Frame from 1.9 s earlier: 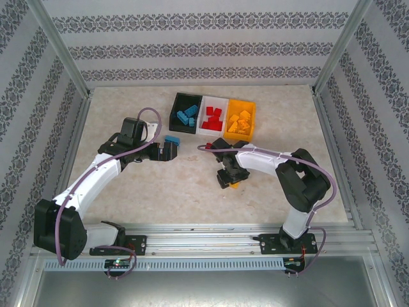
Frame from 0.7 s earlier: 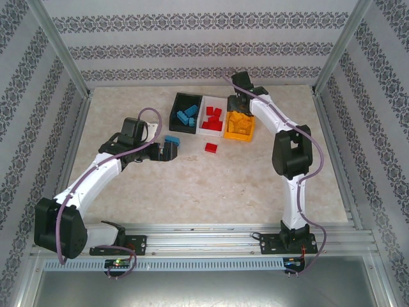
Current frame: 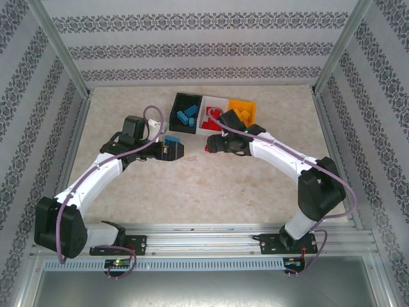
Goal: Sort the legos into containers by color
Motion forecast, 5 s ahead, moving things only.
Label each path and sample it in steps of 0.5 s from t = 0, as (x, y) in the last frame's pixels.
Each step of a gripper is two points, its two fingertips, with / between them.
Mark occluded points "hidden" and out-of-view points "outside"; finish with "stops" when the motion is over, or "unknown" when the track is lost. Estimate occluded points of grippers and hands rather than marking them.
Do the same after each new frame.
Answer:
red lego brick: (211, 148) hidden hidden (211, 148) (212, 149) (213, 150) hidden hidden (211, 111) stops
robot's left gripper: (169, 149)/(185, 151) (160, 145)/(178, 147) (158, 145)/(177, 147) (158, 145)/(177, 148) (158, 145)/(177, 148) (158, 145)/(177, 148) (158, 146)/(177, 148) (158, 146)/(177, 149) (157, 149)/(177, 151) (158, 158)/(177, 160) (156, 164)/(176, 167)
robot's right gripper: (213, 145)/(230, 144) (203, 153)/(221, 151) (203, 149)/(222, 150) (203, 145)/(220, 147) (208, 143)/(221, 146) (209, 146)/(219, 148) (213, 135)/(222, 137) (214, 96)/(224, 98) (212, 96)/(229, 98) (211, 145)/(228, 146) (217, 161)/(234, 162)

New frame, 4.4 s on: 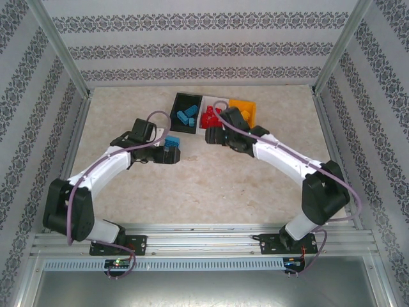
blue lego brick: (171, 145) (172, 145) (173, 146) (174, 147) hidden hidden hidden hidden (177, 150) (182, 136) (192, 96)
robot's left gripper: (157, 155)/(177, 157) (157, 165)/(177, 168) (156, 162)/(177, 166) (157, 161)/(177, 165) (164, 141)/(183, 144) (163, 144)/(182, 147) (166, 145)/(179, 147) (171, 143)/(183, 142) (173, 153)/(183, 149) (177, 141)/(186, 134) (186, 95)/(196, 89)
robot's right gripper: (211, 134)/(228, 136) (215, 158)/(231, 159) (221, 167)/(238, 167) (227, 172)/(244, 173) (226, 173)/(242, 174) (226, 174)/(243, 175) (226, 175)/(242, 176) (224, 174)/(240, 175) (238, 189)/(254, 191) (240, 194)/(257, 197) (233, 176)/(250, 179)

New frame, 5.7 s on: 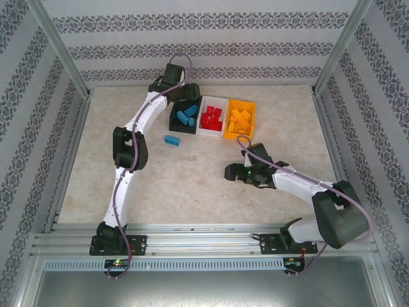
robot's left gripper: (183, 94)/(195, 92) (179, 100)/(194, 97) (178, 105)/(197, 102) (168, 130)/(188, 129) (164, 141)/(184, 143) (164, 138)/(184, 140) (168, 139)/(181, 141) (168, 141)/(180, 143) (168, 125)/(181, 126) (171, 105)/(184, 105) (178, 105)/(190, 105)
robot's right gripper: (227, 174)/(243, 177) (226, 174)/(242, 177) (225, 171)/(242, 174) (223, 181)/(240, 182) (221, 184)/(239, 185) (222, 184)/(240, 186) (219, 184)/(237, 185) (219, 184)/(237, 186) (218, 184)/(236, 185) (217, 186)/(235, 187) (217, 188)/(235, 189)

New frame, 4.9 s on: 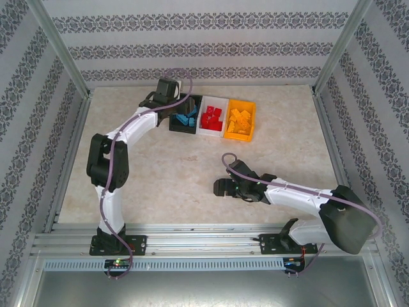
robot's left gripper: (177, 104)/(189, 104) (181, 107)/(193, 107) (178, 111)/(197, 110) (169, 110)/(189, 109) (155, 132)/(176, 128) (141, 142)/(163, 139) (128, 142)/(150, 138) (118, 141)/(140, 139) (120, 145)/(142, 145) stops
robot's right gripper: (217, 188)/(236, 190) (216, 189)/(235, 189) (216, 189)/(234, 189) (212, 190)/(231, 190) (208, 185)/(226, 184) (254, 131)/(277, 134) (268, 133)/(290, 134) (266, 135)/(287, 136) (265, 133)/(287, 134) (266, 139)/(288, 140) (265, 139)/(287, 140)

